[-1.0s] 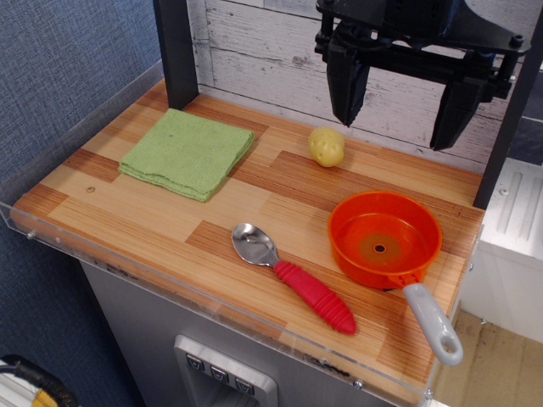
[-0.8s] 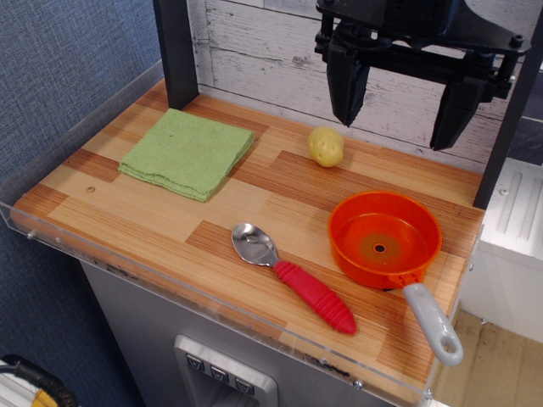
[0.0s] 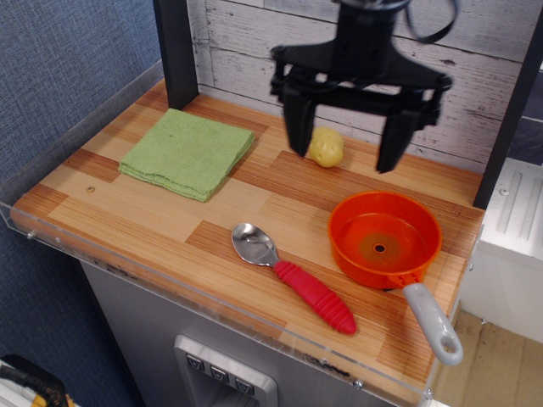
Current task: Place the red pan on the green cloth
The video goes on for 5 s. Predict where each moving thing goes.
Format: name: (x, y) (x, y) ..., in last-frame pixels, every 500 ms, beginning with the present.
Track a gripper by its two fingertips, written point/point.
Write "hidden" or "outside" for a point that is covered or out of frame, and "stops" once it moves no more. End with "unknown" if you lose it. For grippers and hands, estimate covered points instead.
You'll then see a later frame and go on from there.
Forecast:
red pan with grey handle: (393, 256) (393, 256) (393, 256) (393, 256) (392, 255) (388, 242) (377, 215) (302, 181) (228, 147) (186, 139) (182, 140)
black robot gripper: (301, 155)/(383, 171) (285, 192)/(358, 205) (290, 218)/(356, 229) (292, 238)/(351, 248) (312, 245)/(338, 248) (316, 235)/(332, 232) (297, 211)/(314, 207) (228, 181)/(245, 176) (159, 150)/(176, 144) (122, 148)/(138, 142) (124, 152)/(138, 146)

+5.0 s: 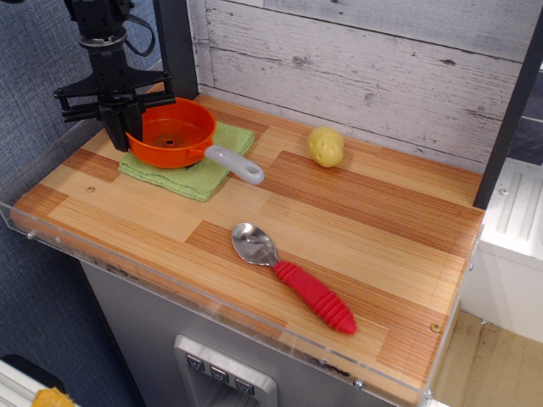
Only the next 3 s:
black robot gripper: (124, 152)/(138, 146) (113, 151)/(141, 144) (103, 151)/(144, 142) (108, 128)/(164, 128) (114, 106)/(183, 114) (210, 112)/(286, 124) (296, 128)/(379, 148)

